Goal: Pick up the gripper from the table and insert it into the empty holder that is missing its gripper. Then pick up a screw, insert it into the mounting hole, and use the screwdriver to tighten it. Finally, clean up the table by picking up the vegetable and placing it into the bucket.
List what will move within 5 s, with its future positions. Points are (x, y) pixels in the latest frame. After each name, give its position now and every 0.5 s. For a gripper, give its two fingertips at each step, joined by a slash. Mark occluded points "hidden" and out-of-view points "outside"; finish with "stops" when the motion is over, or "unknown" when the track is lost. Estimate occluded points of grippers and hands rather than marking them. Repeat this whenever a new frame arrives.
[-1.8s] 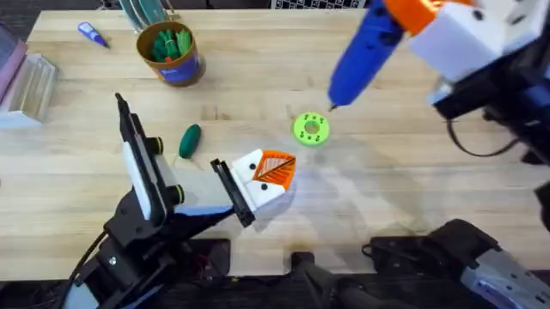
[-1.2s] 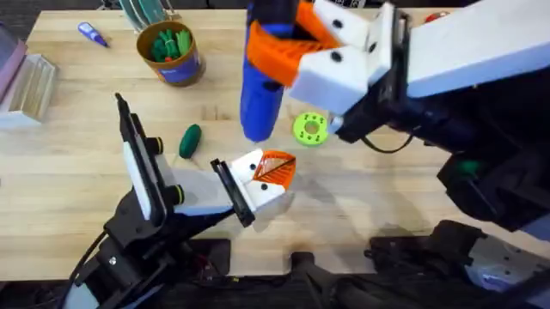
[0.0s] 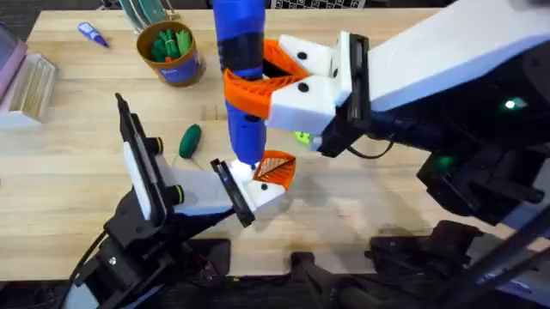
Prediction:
blue electric screwdriver: (242, 73) (242, 75) (241, 77) (238, 77) (238, 78) (239, 80) (240, 82) (254, 64) (302, 63) hidden hidden
right gripper: (225, 70)/(254, 40) (225, 74)/(253, 42) (224, 77)/(252, 44) (221, 76)/(248, 44) (221, 78)/(249, 45) (222, 82)/(250, 48) (223, 84)/(251, 49) (237, 66)/(267, 35) (286, 58)/(308, 35) (335, 57)/(351, 36) (354, 79)/(360, 60)

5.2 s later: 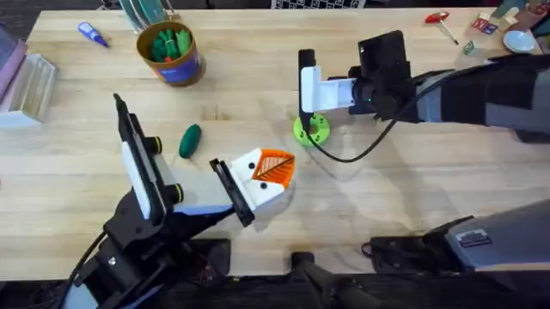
dark green toy cucumber: (190, 141) (190, 141) (190, 141) (190, 141) (190, 141) (190, 141) (190, 141) (190, 141) (191, 141) (190, 135) (184, 98)
left gripper: (294, 155)/(295, 158) (294, 155)/(295, 158) (292, 153)/(297, 161) (280, 138)/(307, 176) (239, 130)/(280, 161) (190, 122)/(244, 138) (153, 118)/(214, 122) (164, 128)/(209, 132) (176, 137)/(204, 142) (181, 137)/(199, 141) (175, 98)/(194, 102)
right gripper: (354, 93)/(355, 76) (348, 104)/(351, 61) (344, 106)/(354, 58) (337, 98)/(374, 51) (340, 94)/(388, 52) (346, 91)/(400, 55) (351, 90)/(409, 57) (351, 91)/(409, 58) stops

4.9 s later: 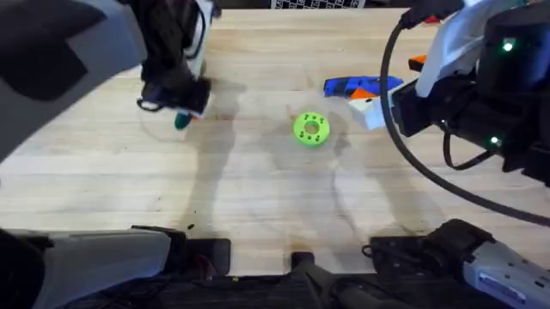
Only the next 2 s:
dark green toy cucumber: (186, 112) (175, 42) (159, 44) (156, 46) (151, 45)
left gripper: (177, 112)/(196, 117) (166, 41)/(185, 45) (150, 46)/(168, 41) (131, 53)/(177, 36) (129, 24)/(182, 15)

